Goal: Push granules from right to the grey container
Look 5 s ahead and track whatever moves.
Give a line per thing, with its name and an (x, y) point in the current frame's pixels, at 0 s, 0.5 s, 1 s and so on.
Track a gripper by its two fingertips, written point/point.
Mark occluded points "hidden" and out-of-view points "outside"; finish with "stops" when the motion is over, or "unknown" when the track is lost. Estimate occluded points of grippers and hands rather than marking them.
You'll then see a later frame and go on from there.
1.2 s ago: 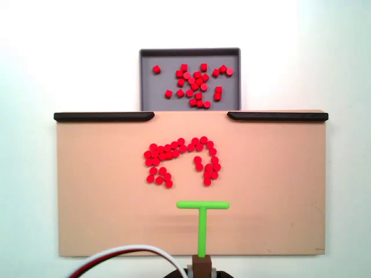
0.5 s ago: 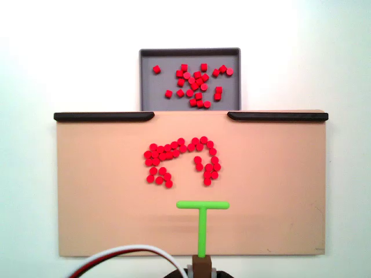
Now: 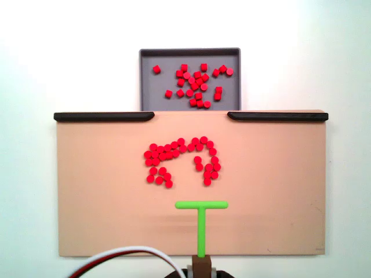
green T-shaped pusher with brown handle: (202, 235) (202, 235) (203, 234) (204, 233) (247, 228) (275, 196) (286, 176) (289, 180) (287, 179) (277, 170) (268, 157)
black robot gripper: (187, 269)/(217, 272) (187, 269)/(217, 272) (189, 268)/(219, 269) (191, 267)/(221, 266) (241, 262)/(270, 256) (275, 226)/(302, 212) (290, 204)/(314, 185) (303, 203)/(318, 180) (306, 200)/(316, 173) (295, 189)/(304, 163) (286, 175)/(294, 149)

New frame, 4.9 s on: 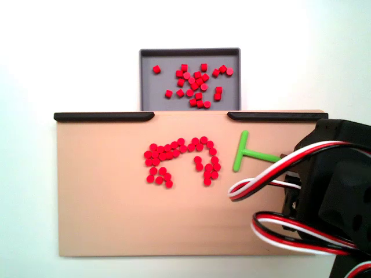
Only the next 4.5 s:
green T-shaped pusher with brown handle: (268, 158) (265, 155) (256, 150) (248, 145) (239, 141) (221, 131) (202, 124) (176, 132) (168, 228) (175, 228)
red cylindrical granule: (203, 140) (203, 140) (201, 138) (198, 136) (195, 133) (184, 116) (174, 103) stops
red cylindrical granule: (195, 141) (195, 141) hidden hidden hidden hidden (180, 127) stops
red cylindrical granule: (210, 145) (210, 145) hidden hidden hidden hidden hidden (190, 138) stops
red cylindrical granule: (213, 152) (213, 152) (209, 152) (206, 152) (202, 152) hidden hidden (194, 155) stops
red cylindrical granule: (214, 160) (214, 160) (214, 160) (213, 160) (213, 160) hidden hidden (202, 162) stops
black robot gripper: (286, 176)/(295, 149) (283, 172)/(292, 146) (272, 170)/(283, 145) (261, 168)/(274, 143) (250, 166)/(265, 142) (225, 158)/(246, 140) (197, 153)/(224, 142) (160, 160)/(190, 162) (151, 254)/(180, 257) (160, 254)/(189, 255)

